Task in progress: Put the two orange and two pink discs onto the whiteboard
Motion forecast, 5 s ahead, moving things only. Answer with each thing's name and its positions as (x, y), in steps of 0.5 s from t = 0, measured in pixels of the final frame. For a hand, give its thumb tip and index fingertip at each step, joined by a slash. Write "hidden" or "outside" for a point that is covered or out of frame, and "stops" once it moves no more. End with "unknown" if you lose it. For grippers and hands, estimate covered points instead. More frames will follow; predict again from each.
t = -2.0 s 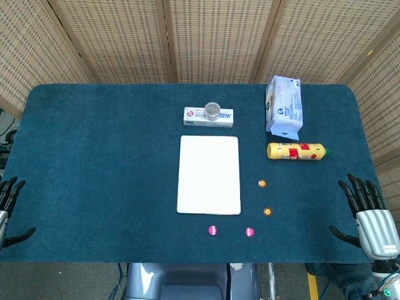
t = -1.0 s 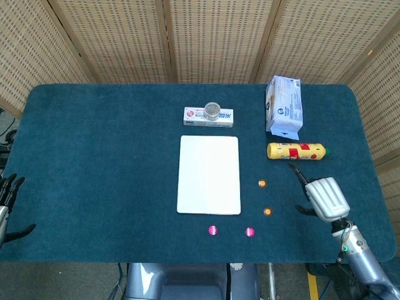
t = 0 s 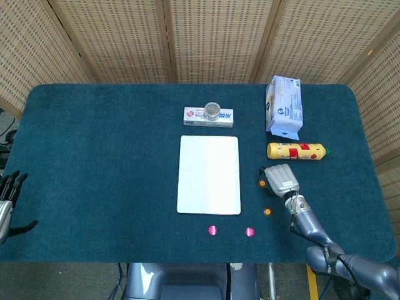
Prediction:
orange disc: (262, 183) (262, 183) (262, 183) (262, 184) (252, 182) (219, 182) (194, 188) stops
right robot hand: (264, 189)/(260, 174) (263, 187)/(259, 177) (262, 187)/(259, 178) (263, 187)/(260, 180) (252, 186)/(249, 177) (220, 187)/(216, 177) (201, 196)/(193, 178) (222, 203)/(210, 177) (256, 214)/(247, 196) (267, 219)/(260, 204) (269, 217)/(262, 204)

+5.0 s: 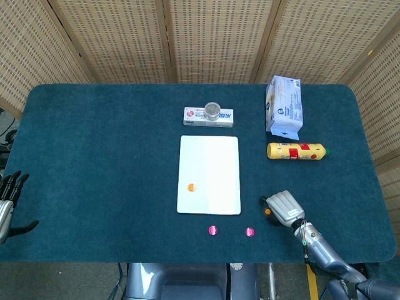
orange disc: (267, 211) (267, 211) (267, 211) (263, 206) (248, 192) (225, 179) (219, 180) stops
right robot hand: (269, 217)/(262, 204) (269, 216)/(264, 206) (270, 216)/(266, 206) (266, 211)/(262, 202) (251, 197)/(247, 187) (230, 186)/(226, 172) (238, 198)/(229, 174) (255, 228)/(246, 210) (255, 238)/(248, 224) stops

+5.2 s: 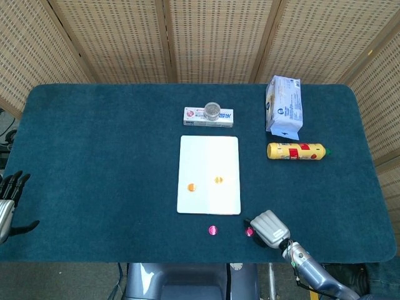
pink disc: (250, 232) (250, 233) (243, 219) (233, 203) (226, 196) stops
right robot hand: (253, 236)/(247, 227) (253, 237)/(248, 228) (247, 224)/(242, 214) (237, 209)/(232, 198) (230, 203)/(225, 191) (231, 217)/(221, 200) (222, 237)/(211, 222) (218, 235)/(208, 222) (216, 236)/(207, 224) stops

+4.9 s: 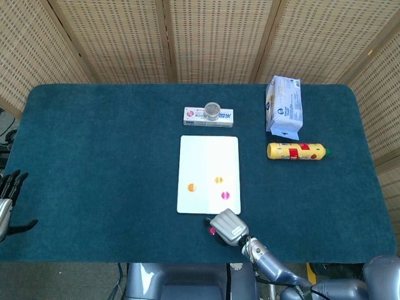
pink disc: (212, 230) (212, 230) (212, 230) (209, 225) (204, 210) (201, 203) stops
right robot hand: (216, 236)/(208, 226) (216, 236)/(209, 226) (216, 235)/(209, 226) (213, 230)/(206, 220) (207, 215)/(200, 205) (204, 209)/(198, 197) (204, 208)/(199, 197) (203, 208)/(197, 197) (201, 209)/(196, 198) (201, 208)/(194, 195) (205, 204)/(197, 188)

